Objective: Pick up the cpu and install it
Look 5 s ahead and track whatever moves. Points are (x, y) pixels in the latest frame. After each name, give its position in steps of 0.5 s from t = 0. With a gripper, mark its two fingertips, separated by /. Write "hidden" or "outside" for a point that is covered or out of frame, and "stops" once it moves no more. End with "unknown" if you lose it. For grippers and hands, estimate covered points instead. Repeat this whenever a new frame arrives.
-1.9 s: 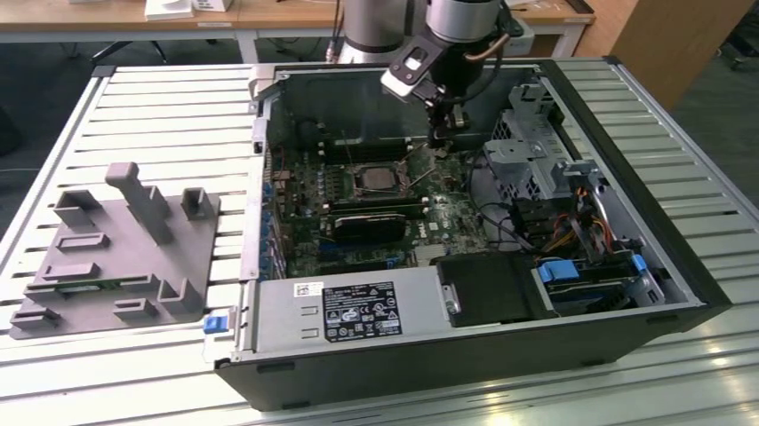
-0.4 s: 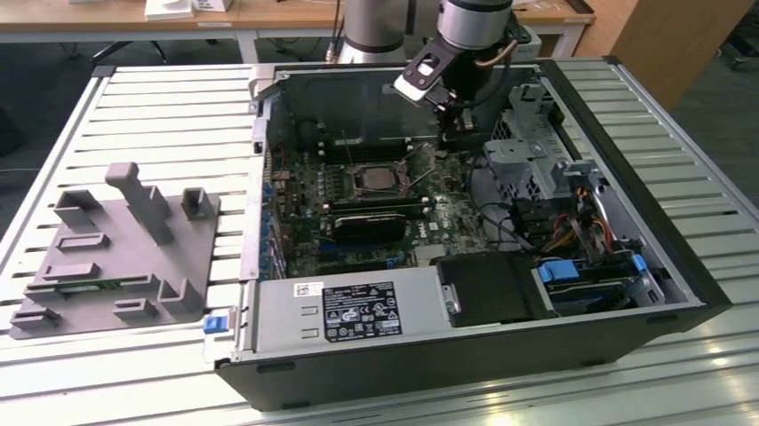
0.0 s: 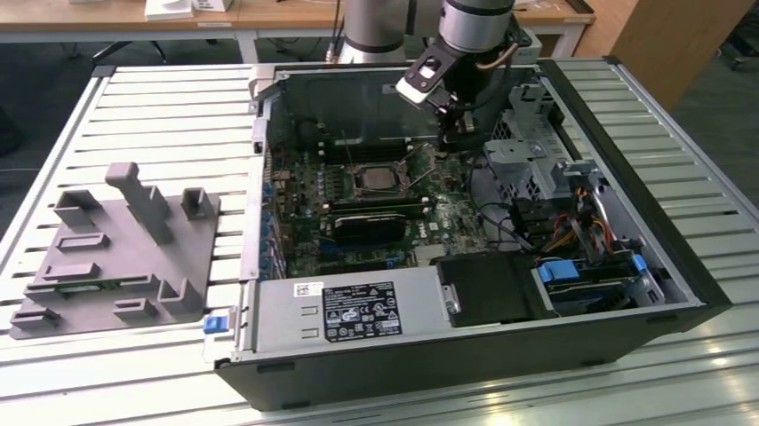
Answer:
metal CPU socket lever: (412, 153) (411, 153) (409, 153) (406, 152) (402, 151) (398, 151) (396, 151) (392, 152) (389, 154) (385, 156) (383, 158)
gripper: (444, 157)/(443, 156) (442, 161)/(442, 160) (440, 162)/(440, 162) (434, 162)/(434, 162) (424, 163)/(424, 163) (416, 165)/(416, 165) (411, 167)/(411, 167) (406, 170)/(406, 170) (397, 172)/(397, 172) (386, 174)/(386, 174) (381, 175)/(381, 175)

